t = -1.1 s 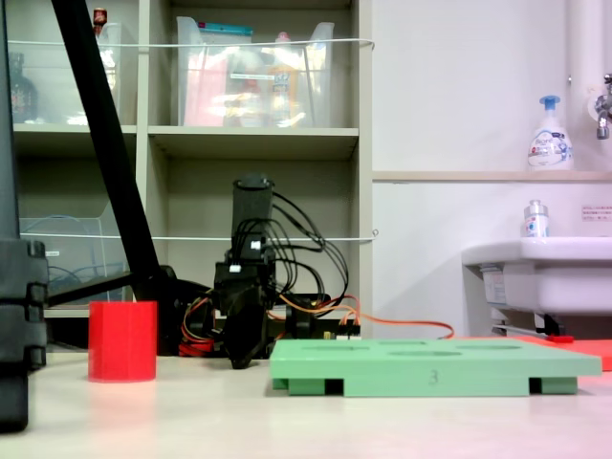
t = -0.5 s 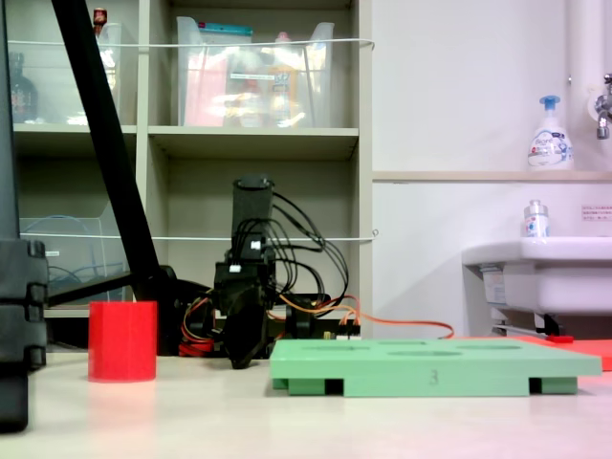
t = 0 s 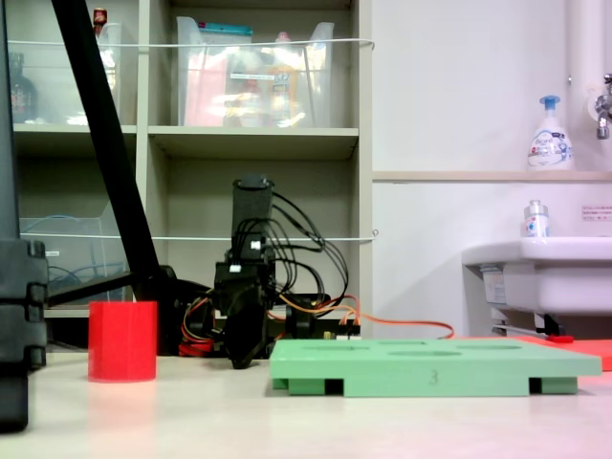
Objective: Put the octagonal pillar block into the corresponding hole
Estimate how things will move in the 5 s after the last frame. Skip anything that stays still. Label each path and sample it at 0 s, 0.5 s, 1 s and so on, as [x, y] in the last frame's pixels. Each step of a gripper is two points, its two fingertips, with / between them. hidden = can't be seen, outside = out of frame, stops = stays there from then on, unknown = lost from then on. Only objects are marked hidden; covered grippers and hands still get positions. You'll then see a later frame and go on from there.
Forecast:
red octagonal block: [122, 341] [122, 341] [122, 341] [122, 341] [122, 341] [122, 341] [125, 340] [131, 338] [163, 322] [243, 287] [332, 292]
black robot gripper: [236, 365]/[242, 366] [166, 338]/[217, 365] [160, 320]/[222, 340] [145, 268]/[223, 294] [112, 262]/[201, 291] [86, 292]/[182, 320] [79, 308]/[172, 337] [93, 311]/[173, 333] [129, 298]/[201, 314] [211, 268]/[279, 280] [294, 276]/[369, 276]

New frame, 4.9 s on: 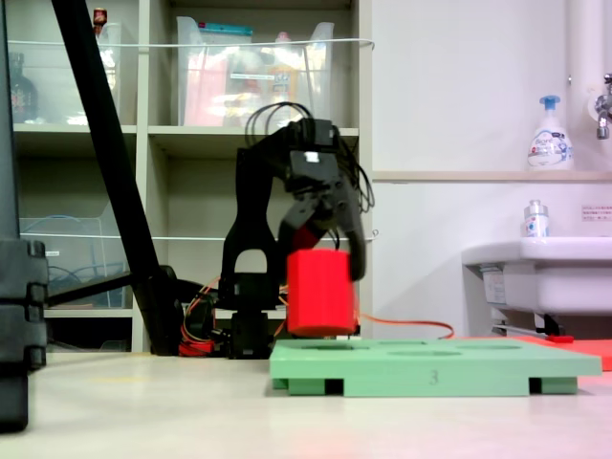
red octagonal block: [320, 293] [381, 288] [407, 300] [417, 309] [424, 315] [426, 325] [426, 336] [427, 344] stops
black robot gripper: [284, 274]/[357, 278] [336, 282]/[417, 269] [364, 289]/[444, 270] [374, 289]/[456, 275] [385, 287]/[469, 280] [377, 292]/[468, 292] [363, 298]/[465, 306] [342, 296]/[462, 318] [357, 178]/[416, 200] [219, 44]/[231, 50] [213, 273]/[236, 313]

